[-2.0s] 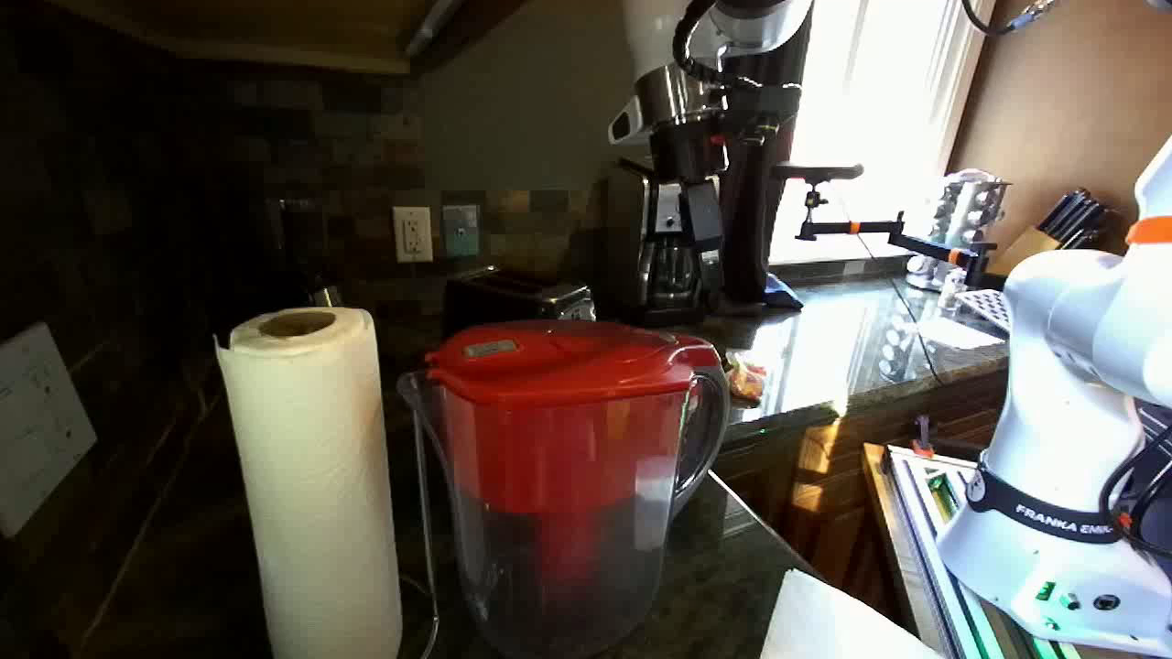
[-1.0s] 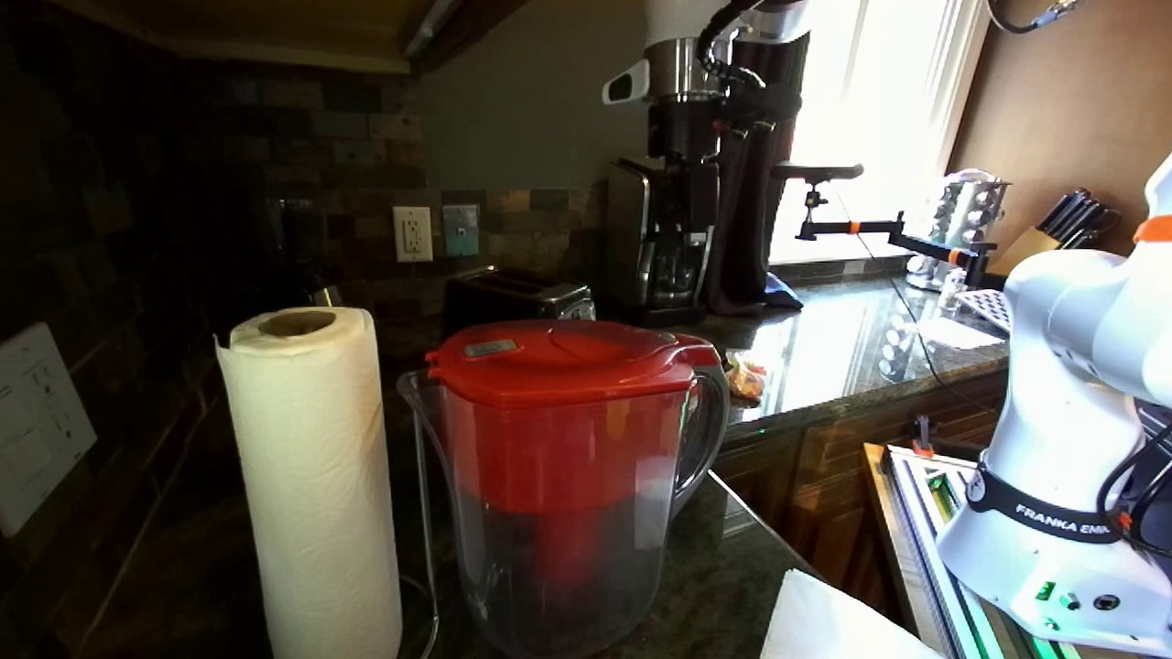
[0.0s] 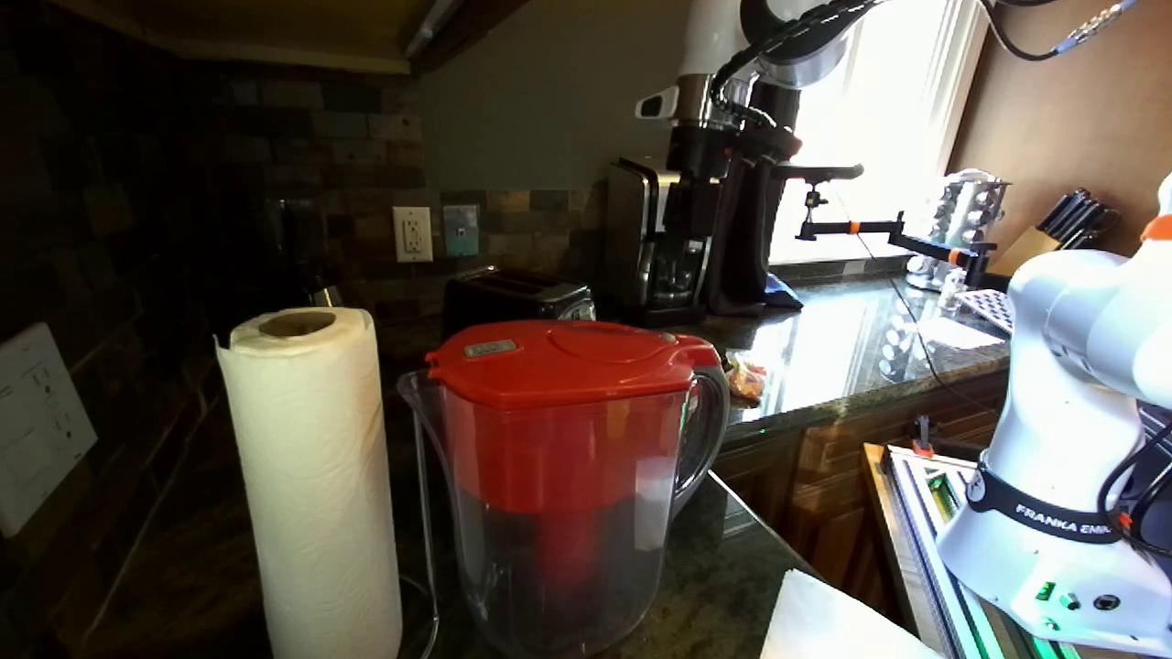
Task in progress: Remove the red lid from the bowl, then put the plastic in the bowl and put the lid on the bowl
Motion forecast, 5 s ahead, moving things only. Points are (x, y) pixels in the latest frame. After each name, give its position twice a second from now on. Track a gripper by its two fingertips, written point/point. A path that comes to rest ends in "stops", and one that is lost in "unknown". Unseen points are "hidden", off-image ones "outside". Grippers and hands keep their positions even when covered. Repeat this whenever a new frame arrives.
gripper: (671, 259)/(686, 269) (683, 281)/(692, 292) (672, 301)/(679, 314) (665, 323)/(676, 334) (659, 336)/(670, 344) (652, 338)/(660, 344) (647, 347)/(651, 351) (644, 349)/(645, 352) (638, 346)/(640, 348) (636, 345)/(637, 347) (639, 336)/(641, 338)

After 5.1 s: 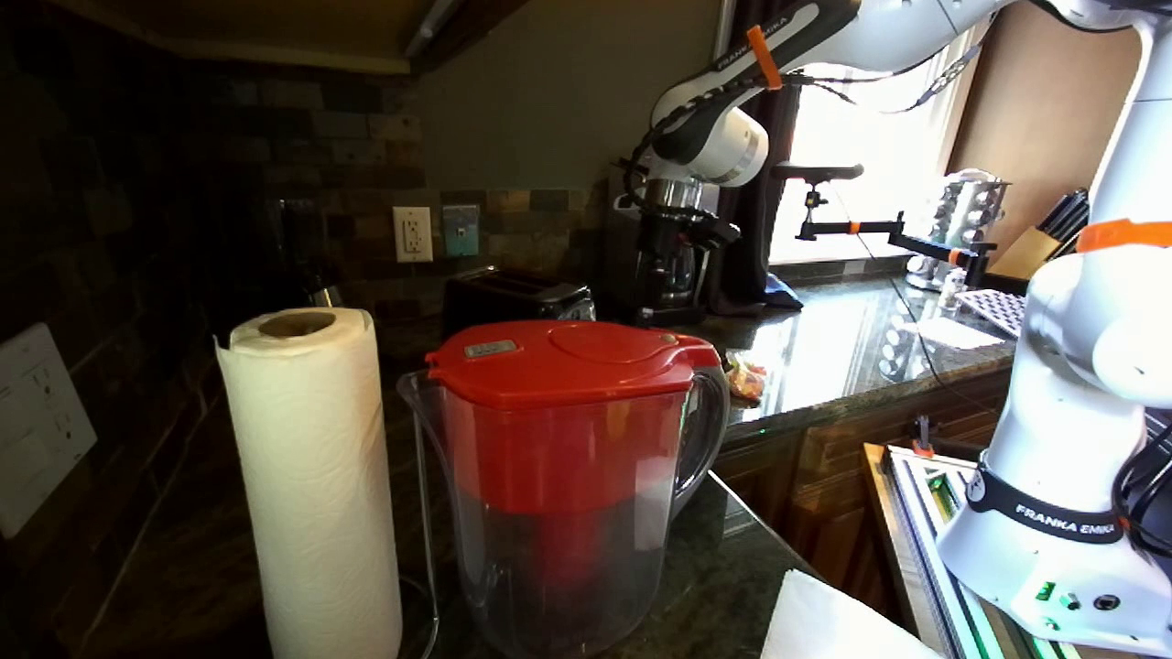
red bowl lid: hidden (678, 330) (692, 308) (684, 301) (670, 315) (659, 338) (652, 350) hidden hidden hidden hidden
gripper: (641, 330)/(643, 331) (660, 303)/(662, 304) (676, 276)/(679, 279) (677, 265)/(678, 268) (666, 280)/(666, 284) (657, 304)/(656, 308) (652, 316)/(651, 320) (651, 303)/(645, 315) (690, 300)/(687, 311) (725, 317)/(723, 331) (750, 327)/(730, 339)

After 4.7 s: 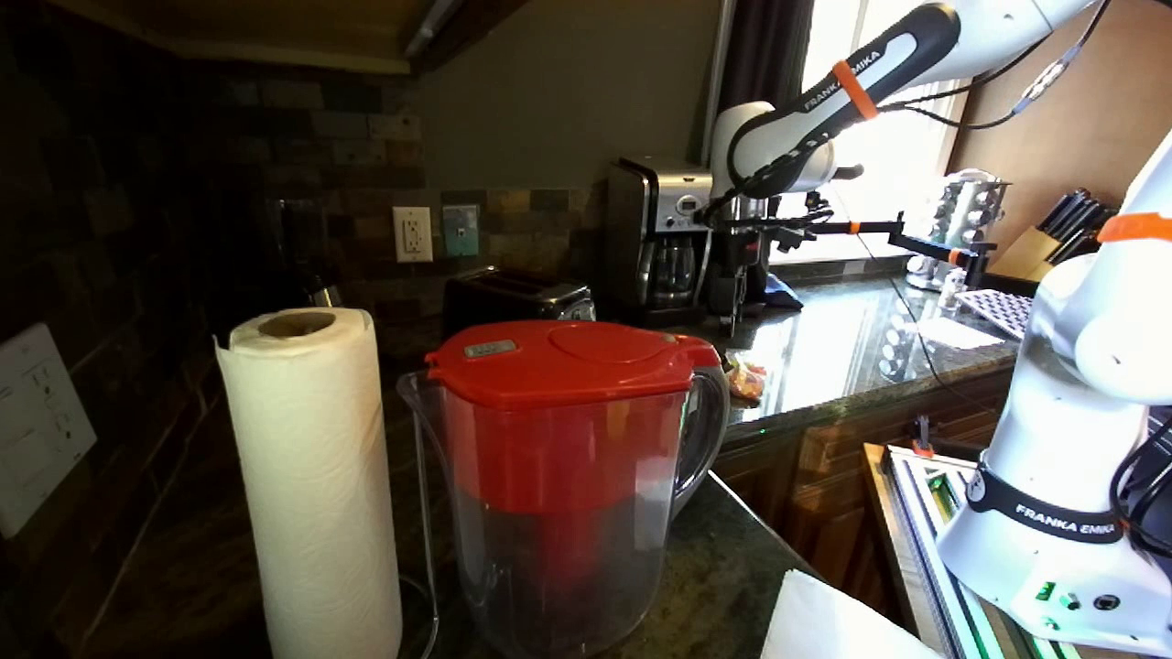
small plastic packet: (744, 377) (744, 377) (744, 377) (744, 377) (744, 380) (742, 378) (738, 355) (725, 330) (698, 322) (663, 333) hidden
gripper: (735, 322)/(727, 336) (755, 329)/(730, 340) (764, 341)/(731, 351) (755, 351)/(721, 361) (749, 364)/(729, 372) (739, 363)/(736, 364) (736, 347)/(735, 348) (726, 313)/(726, 313) (693, 307)/(693, 307) (661, 321)/(661, 321) (641, 341)/(641, 341)

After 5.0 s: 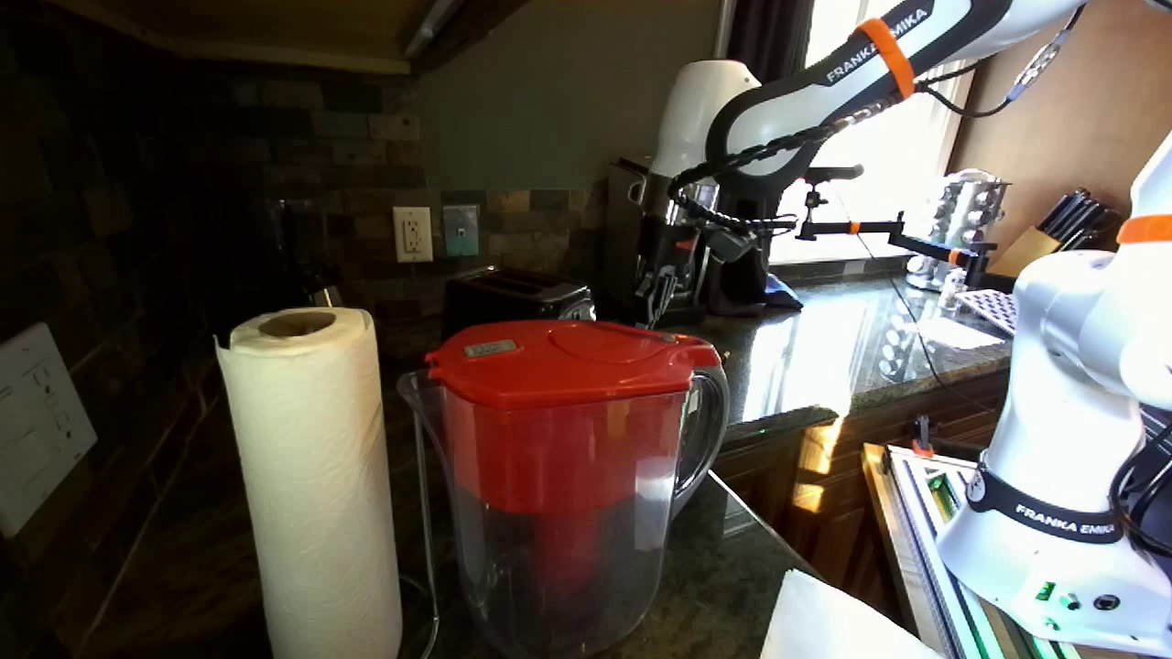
gripper: (641, 341)/(641, 341) (639, 360)/(639, 360) (644, 358)/(633, 368) (663, 313)/(652, 329) (678, 288)/(677, 305) (673, 287)/(671, 304) (674, 295)/(667, 311) (670, 305)/(661, 320) (672, 315)/(663, 331) (667, 331)/(657, 344) (654, 337)/(644, 348)

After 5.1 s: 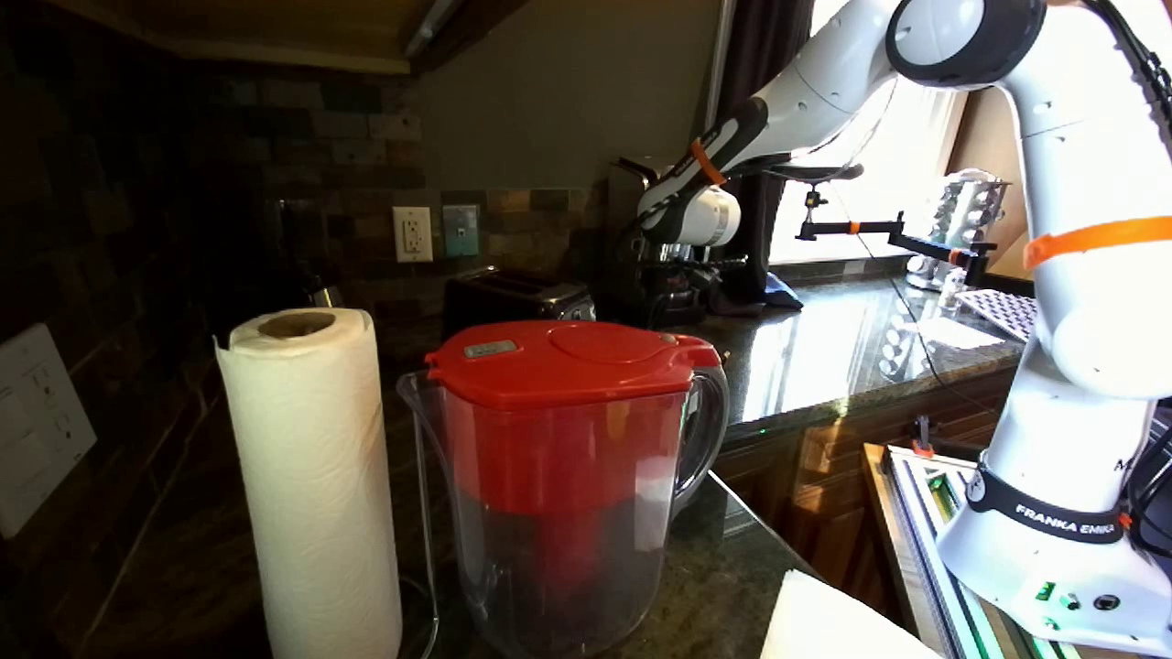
gripper: (653, 339)/(643, 349) (644, 342)/(641, 345) (642, 339)/(640, 342) (645, 334)/(643, 336) (653, 326)/(652, 327) (664, 313)/(665, 313) (663, 306)/(665, 306) (660, 317)/(662, 317) (661, 330)/(663, 331) (650, 338)/(652, 340) (650, 343)/(651, 346)

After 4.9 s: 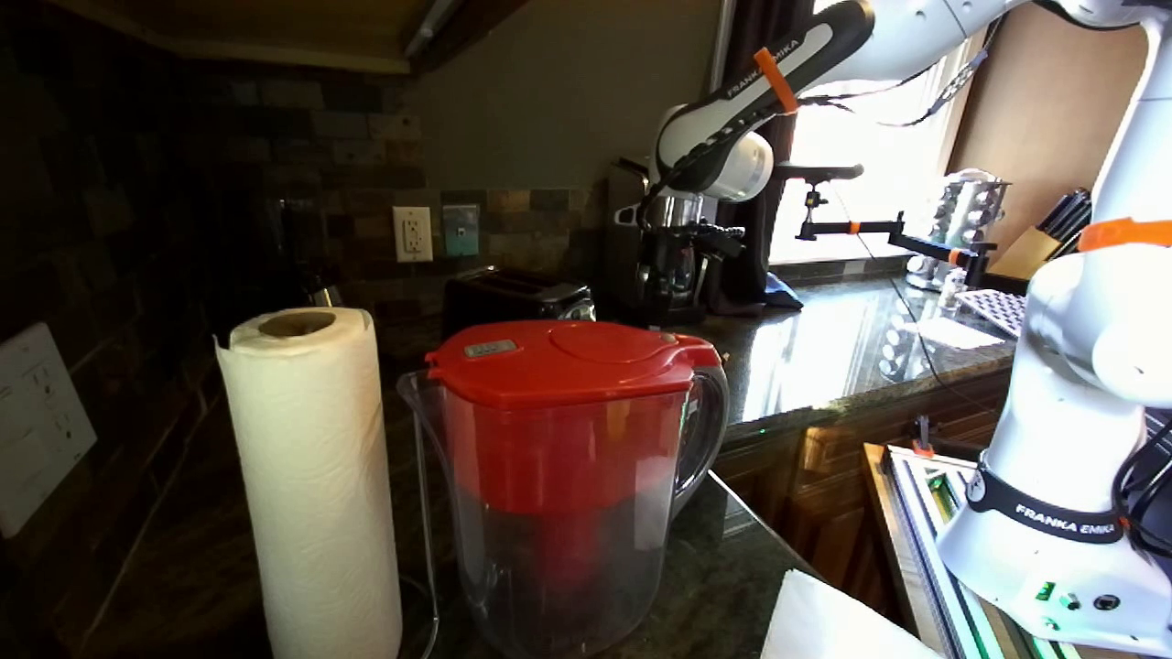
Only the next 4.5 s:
gripper: (650, 343)/(651, 346) (647, 341)/(649, 345) (644, 342)/(646, 345) (647, 344)/(649, 348) (645, 337)/(651, 349) (645, 325)/(654, 341) (653, 303)/(662, 318) (660, 270)/(668, 284) (675, 251)/(685, 262) (685, 250)/(692, 258)

